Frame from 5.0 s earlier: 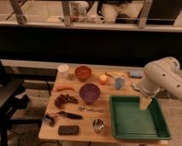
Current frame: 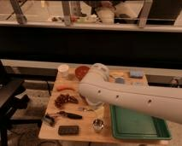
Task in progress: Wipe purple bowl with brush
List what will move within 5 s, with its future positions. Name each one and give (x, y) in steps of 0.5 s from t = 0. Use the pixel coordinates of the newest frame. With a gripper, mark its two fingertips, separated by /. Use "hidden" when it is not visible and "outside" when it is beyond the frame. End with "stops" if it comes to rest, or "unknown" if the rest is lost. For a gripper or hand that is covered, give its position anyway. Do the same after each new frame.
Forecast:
robot's right gripper: (100, 116)/(89, 95) (94, 116)/(83, 95) (91, 118)/(80, 97) (89, 119)/(77, 98) (87, 119)/(76, 99) (86, 121)/(75, 101) (84, 122)/(73, 103) (81, 123)/(71, 104) (79, 124)/(69, 104) (77, 124)/(67, 105) (76, 123)/(66, 105)

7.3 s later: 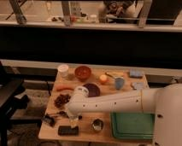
robot's right gripper: (72, 125)/(65, 106) (71, 125)/(65, 106) (70, 123)/(63, 104) (71, 122)/(63, 103) (71, 121)/(64, 102) (72, 122)/(66, 103) (72, 120)/(68, 106) (74, 120)/(71, 107) (75, 122)/(73, 108) (75, 122)/(73, 108) (77, 121)/(75, 109)

